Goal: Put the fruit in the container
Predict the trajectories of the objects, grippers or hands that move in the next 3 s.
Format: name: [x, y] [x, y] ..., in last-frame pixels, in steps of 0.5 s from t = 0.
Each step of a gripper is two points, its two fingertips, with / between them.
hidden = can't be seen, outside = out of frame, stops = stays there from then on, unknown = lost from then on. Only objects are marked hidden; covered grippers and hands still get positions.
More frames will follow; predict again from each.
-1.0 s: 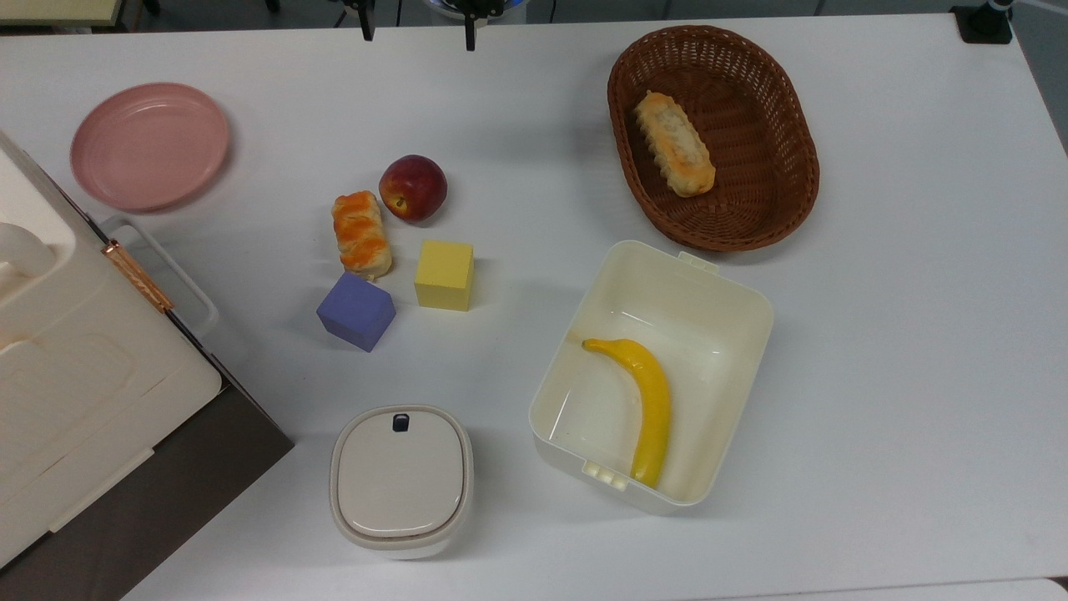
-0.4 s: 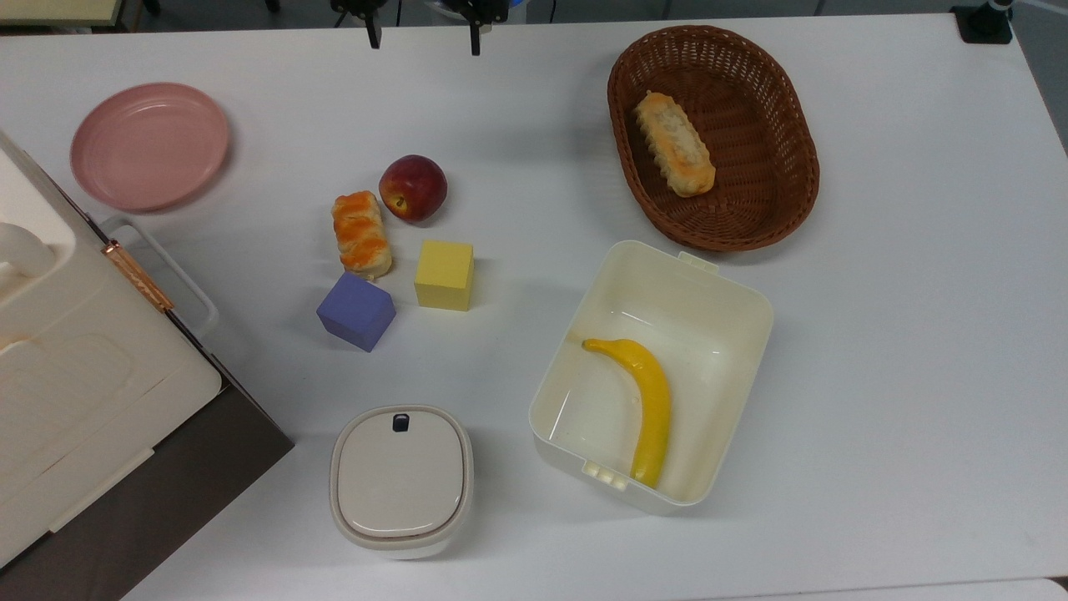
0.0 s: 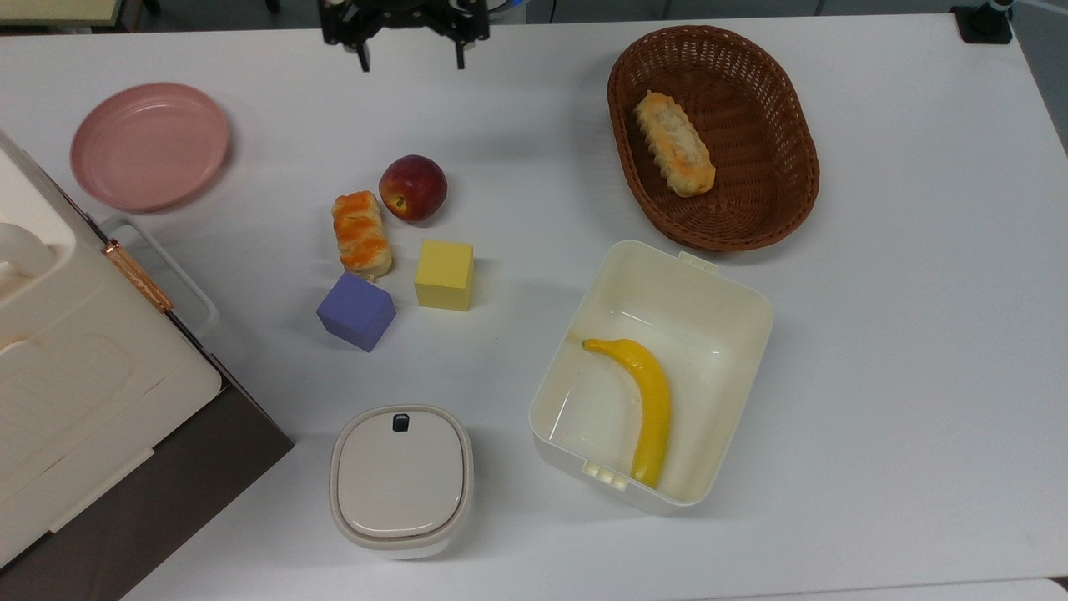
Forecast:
red apple: [412, 189] [412, 189] [410, 189] [416, 189] [488, 188] [614, 252] [616, 331]
yellow banana: [644, 401] [644, 401] [644, 401] [644, 401] [644, 401] [644, 401] [685, 355]
gripper: [371, 65]/[458, 63] [353, 111]/[432, 106] [370, 181]/[439, 176] [377, 186]/[438, 183] [430, 171]/[503, 167] [597, 248]/[675, 234] [610, 287]/[698, 271]

